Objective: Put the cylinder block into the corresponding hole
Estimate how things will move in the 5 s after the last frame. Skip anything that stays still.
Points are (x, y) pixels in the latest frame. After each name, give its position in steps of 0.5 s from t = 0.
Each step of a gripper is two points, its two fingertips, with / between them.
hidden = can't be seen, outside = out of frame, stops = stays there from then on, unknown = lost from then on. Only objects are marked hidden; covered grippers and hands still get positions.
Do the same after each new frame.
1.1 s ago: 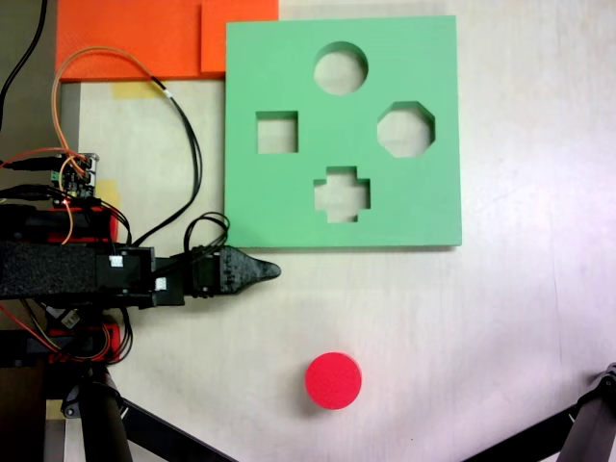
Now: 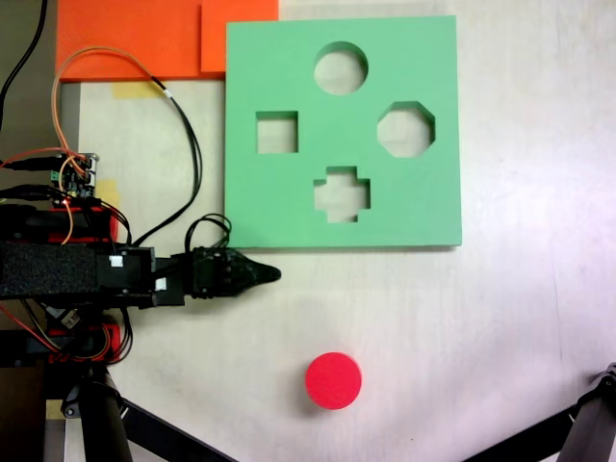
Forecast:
red cylinder block: (333, 380) (333, 380) (333, 380) (333, 380) (334, 383) (341, 394) (345, 371) (347, 256) (347, 90) (344, 40) (340, 44)
black robot gripper: (280, 274)/(279, 274) (283, 280)/(269, 319) (291, 292)/(258, 364) (323, 326)/(249, 407) (364, 362)/(289, 434) (372, 377)/(323, 438) (372, 348)/(341, 412) (362, 226)/(359, 298) (344, 58)/(378, 119) (336, 12)/(377, 59) (332, 16)/(372, 61)

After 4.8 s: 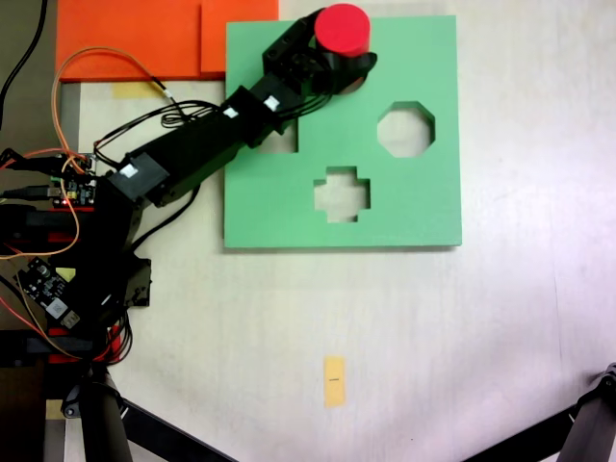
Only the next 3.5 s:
red cylinder block: (343, 39) (336, 50) (341, 49) (340, 54) (339, 61) stops
black robot gripper: (334, 11)/(375, 57) (328, 23)/(367, 67) (333, 21)/(372, 67) (330, 28)/(369, 81) (316, 57)/(354, 137) (303, 134)/(327, 186) (290, 212)/(300, 234) (279, 273)/(279, 273)

